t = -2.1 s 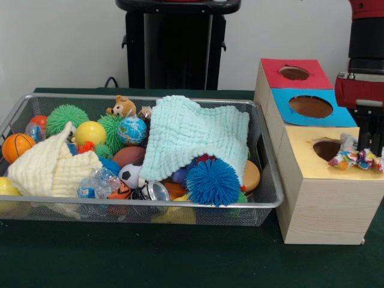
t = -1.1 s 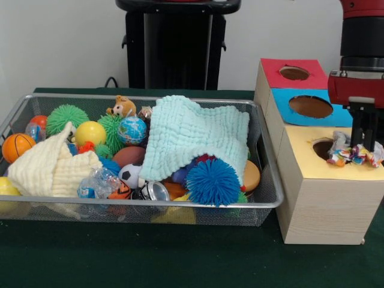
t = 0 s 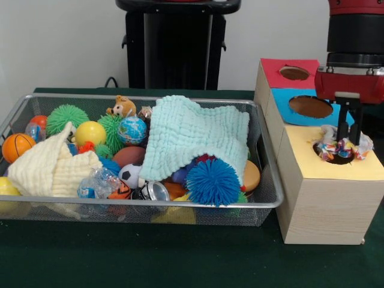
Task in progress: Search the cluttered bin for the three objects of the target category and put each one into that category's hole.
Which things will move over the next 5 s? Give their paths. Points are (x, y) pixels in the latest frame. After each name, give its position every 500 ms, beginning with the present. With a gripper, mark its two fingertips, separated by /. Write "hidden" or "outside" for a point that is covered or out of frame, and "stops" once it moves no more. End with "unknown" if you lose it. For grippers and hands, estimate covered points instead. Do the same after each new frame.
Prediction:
crumpled polka-dot paper: (344, 145) (340, 143) (337, 143) (332, 145) (332, 148) (333, 151) hidden hidden hidden hidden hidden
gripper: (343, 143)/(343, 143) (338, 140)/(338, 140) (334, 139)/(334, 139) (322, 145)/(322, 145) (321, 153)/(321, 153) (317, 170)/(317, 170) (318, 180)/(318, 180) (317, 181)/(317, 181) (317, 177)/(317, 177) (330, 172)/(314, 168) (333, 171)/(311, 166)

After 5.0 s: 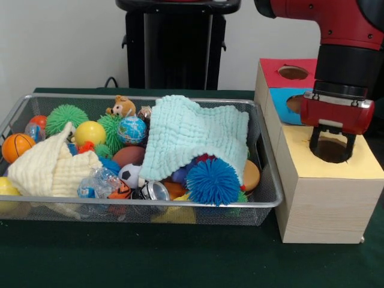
gripper: (333, 171)/(311, 166) (320, 163)/(320, 163) (326, 144)/(326, 144) (317, 119)/(317, 119) (276, 113)/(276, 113) (218, 120)/(201, 111) (177, 133)/(157, 123) (199, 143)/(179, 134) (233, 144)/(213, 137) (235, 147)/(215, 141) (225, 148)/(206, 141)

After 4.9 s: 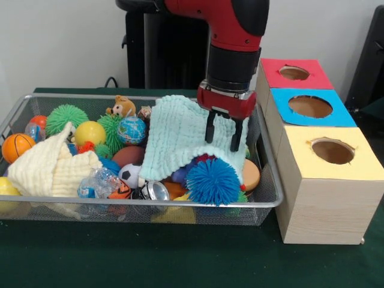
mint green cloth: (194, 137) (191, 137) (190, 137) (190, 138) (190, 139) (190, 139) (190, 139) (192, 137) (191, 131) (175, 114) (138, 91)
gripper: (228, 148)/(209, 141) (217, 151)/(199, 145) (211, 156)/(193, 150) (196, 157)/(195, 157) (196, 158)/(196, 158) (200, 153)/(200, 153) (205, 138)/(205, 138) (208, 124)/(208, 124) (205, 113)/(205, 113) (165, 82)/(165, 82) (125, 48)/(125, 48)

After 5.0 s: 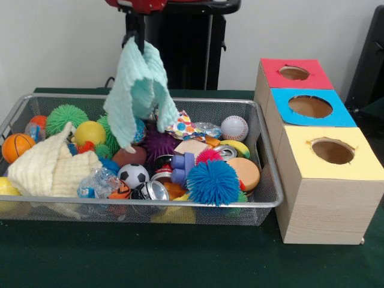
mint green cloth: (138, 91) (115, 86) (113, 96) (118, 103) (109, 107) (95, 110) (98, 126) stops
gripper: (131, 51)/(131, 51) (103, 45)/(103, 45) (104, 58)/(104, 58) (114, 67)/(114, 67) (99, 74)/(99, 74) (72, 80)/(72, 80) (82, 87)/(66, 83) (94, 88)/(77, 84) (152, 85)/(130, 82) (199, 99)/(176, 97) (183, 115)/(161, 113)

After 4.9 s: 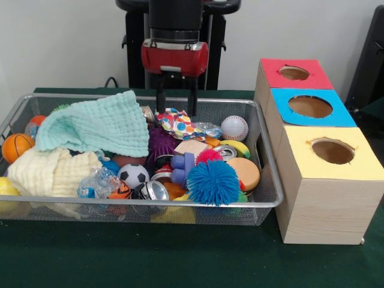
crumpled polka-dot paper: (179, 124) (179, 124) (179, 124) (179, 125) (181, 124) (181, 122) (183, 121) (192, 115) (206, 95) (217, 70) (230, 56)
gripper: (183, 115)/(161, 113) (171, 118)/(150, 114) (173, 128)/(153, 125) (178, 132)/(159, 129) (180, 126)/(160, 123) (176, 121)/(164, 119) (168, 120)/(168, 120) (180, 106)/(180, 106) (193, 81)/(193, 81) (202, 55)/(202, 55) (216, 34)/(216, 34)

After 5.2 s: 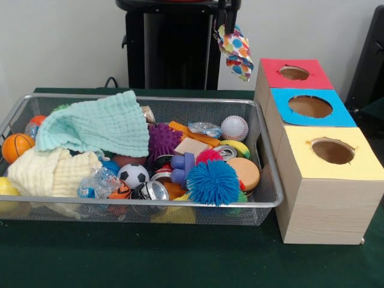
crumpled polka-dot paper: (235, 52) (254, 43) (278, 37) (292, 50) (297, 67) (302, 76) (311, 88) (312, 108) (310, 128) (318, 134) (327, 131)
gripper: (220, 31)/(220, 31) (239, 22)/(239, 22) (262, 14)/(262, 14) (276, 27)/(276, 27) (280, 47)/(280, 47) (286, 54)/(286, 54) (297, 64)/(297, 64) (301, 82)/(301, 82) (291, 106)/(291, 106) (305, 114)/(305, 114) (323, 120)/(323, 120)

